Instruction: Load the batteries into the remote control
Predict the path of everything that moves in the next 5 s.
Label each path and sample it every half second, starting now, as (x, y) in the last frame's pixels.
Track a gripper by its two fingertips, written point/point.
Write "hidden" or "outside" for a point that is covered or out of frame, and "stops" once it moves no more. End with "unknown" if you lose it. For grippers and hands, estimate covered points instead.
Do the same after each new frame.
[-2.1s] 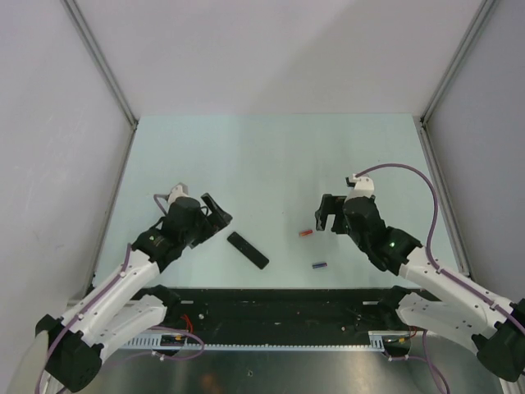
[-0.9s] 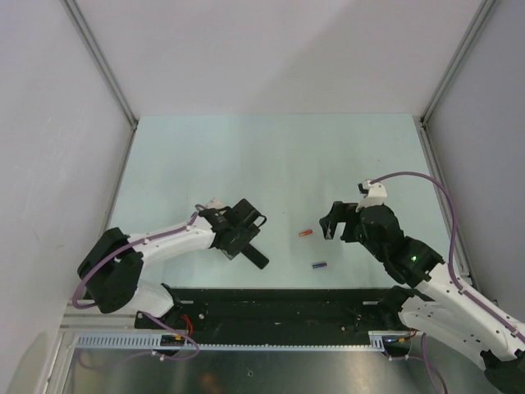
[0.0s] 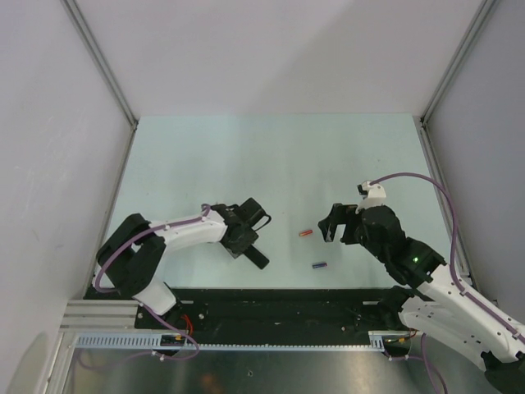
black remote control: (248, 250) (249, 250) (261, 212) (274, 196) (284, 189) stops
black battery cover: (259, 260) (259, 261) (267, 228) (274, 213) (284, 209) (286, 209) (289, 211) (290, 213) hidden hidden hidden
robot's left gripper: (240, 252)/(250, 242) (243, 250)/(250, 244) (256, 211)/(265, 207) (270, 192)/(279, 192) (281, 184)/(289, 185) (284, 185)/(291, 186) (283, 185)/(291, 185) (260, 177)/(282, 177) (261, 183)/(283, 182) (262, 179)/(283, 178) (282, 181)/(296, 180)
robot's right gripper: (320, 223)/(347, 221) (319, 224)/(345, 222) (319, 224)/(345, 221) (307, 220)/(327, 213) (284, 221)/(302, 214) (283, 209)/(295, 205) (286, 210)/(286, 210) (293, 211)/(294, 210) (301, 209)/(302, 209) stops

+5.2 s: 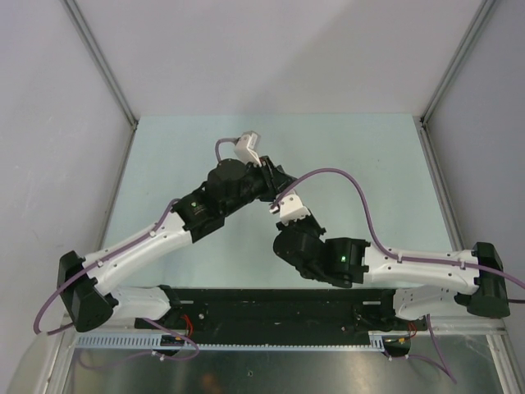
black remote control: (287, 190) (283, 184) (275, 178) (276, 197) (281, 201) stops
black battery cover: hidden hidden (283, 196) (283, 217) (286, 221) (282, 223) stops
robot's left gripper: (290, 179)/(295, 179) (290, 177)/(292, 176) (275, 165)/(277, 165) (280, 183)/(280, 184) (286, 188)/(286, 188) (286, 187)/(287, 188) (289, 195)/(290, 196) stops
robot's right gripper: (300, 210)/(301, 210) (286, 219)/(311, 206) (305, 201)/(329, 193) (291, 208)/(301, 206) (285, 213)/(287, 211) (281, 217)/(281, 217) (279, 216)/(279, 216) (280, 218)/(280, 218) (280, 213)/(282, 213) (276, 212)/(276, 212) (275, 211)/(275, 211)

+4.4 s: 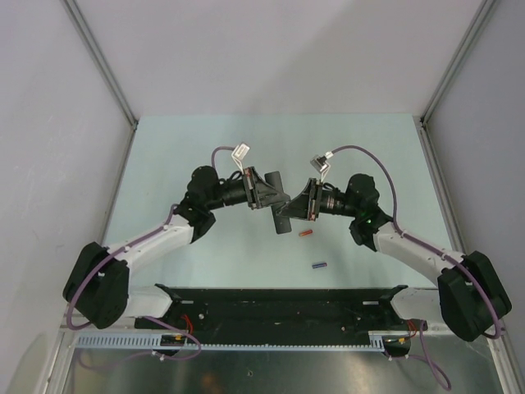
black remote control: (278, 203) (277, 202) (277, 201) (276, 201) (276, 200) (276, 199) (275, 193) (271, 176) (259, 171) (227, 183) (211, 191)
black battery cover: (282, 223) (281, 222) (281, 221) (280, 221) (279, 220) (280, 219) (274, 227) (255, 250) (256, 271) stops
robot's left gripper: (289, 197)/(290, 197) (288, 195)/(289, 195) (288, 195)/(289, 195) (286, 194)/(287, 193) (286, 192)/(287, 192) (287, 191)/(288, 190) (283, 176)/(284, 175) (280, 168)/(281, 167) (268, 163)/(270, 162) (231, 173)/(233, 172) (215, 181)/(217, 180)
robot's right gripper: (276, 212)/(276, 212) (275, 211)/(275, 211) (275, 212)/(275, 212) (273, 212)/(274, 212) (273, 210)/(274, 210) (274, 211)/(275, 211) (274, 221)/(277, 222) (276, 216)/(280, 219) (279, 217)/(285, 219) (260, 263)/(274, 258) (251, 269)/(269, 265)

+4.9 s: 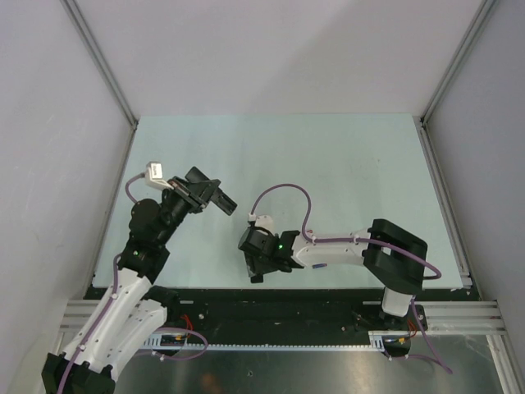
black remote control: (211, 191) (210, 192) (209, 193) (211, 194) (223, 197) (246, 202) (262, 199) (267, 199) (269, 197) stops
robot's left gripper: (215, 181)/(217, 180) (214, 183)/(216, 182) (213, 184)/(215, 183) (213, 184)/(216, 183) (228, 190)/(230, 188) (253, 194)/(254, 193) (273, 193)/(274, 192) (279, 192)/(279, 192) stops
robot's right gripper: (251, 269)/(269, 265) (250, 270)/(266, 266) (256, 269)/(258, 269) (266, 265)/(277, 262) (304, 229)/(314, 228) (296, 217)/(311, 215) (276, 205)/(285, 206) (270, 212)/(274, 212) stops

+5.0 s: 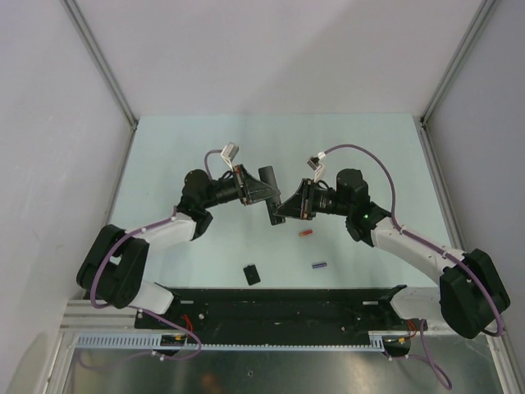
black remote control: (272, 195) (264, 203) (257, 211) (251, 216) (250, 218) (249, 221) stops
robot's left gripper: (280, 191)/(280, 191) (276, 193)/(277, 193) (264, 205)/(264, 205) (258, 211)/(258, 210) (257, 213)/(257, 213) (255, 215)/(255, 215) stops
robot's right gripper: (274, 211)/(275, 211) (290, 204)/(302, 204) (308, 222)/(323, 221) (300, 232)/(316, 227) (302, 230)/(315, 228) (309, 244)/(317, 242) (325, 272)/(325, 272) (321, 269)/(321, 269) (326, 267)/(326, 267) (328, 266)/(328, 266) (324, 259)/(324, 259)

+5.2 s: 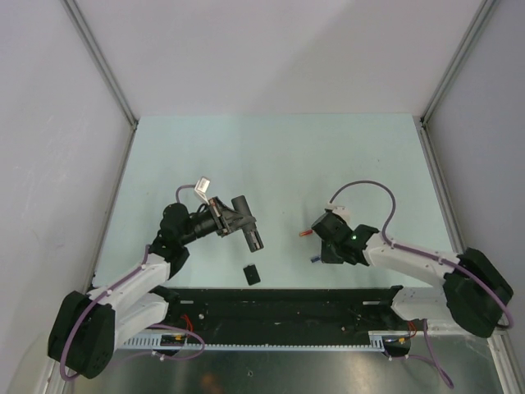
black remote control: (247, 223) (246, 224) (245, 226) (245, 226) (245, 226) (245, 226) (245, 226) (243, 227) (239, 229) stops
blue battery: (317, 259) (316, 259) (314, 258) (311, 259) (311, 259) (312, 259) (313, 259) (306, 251) hidden hidden hidden
robot's left gripper: (254, 218)/(254, 218) (253, 218)/(254, 218) (252, 221)/(253, 220) (252, 220)/(252, 220) (252, 220)/(252, 220) (252, 221)/(253, 220) (252, 220)/(253, 220) (249, 220)/(250, 220) (246, 223)/(246, 223) stops
robot's right gripper: (325, 258)/(327, 258) (312, 260)/(329, 261) (312, 260)/(333, 257) (307, 260)/(326, 254) (309, 260)/(327, 255) (310, 259)/(325, 254) (311, 260)/(323, 255) (292, 237)/(303, 232) (283, 224)/(291, 216) (279, 222)/(286, 213) (278, 226)/(285, 216)

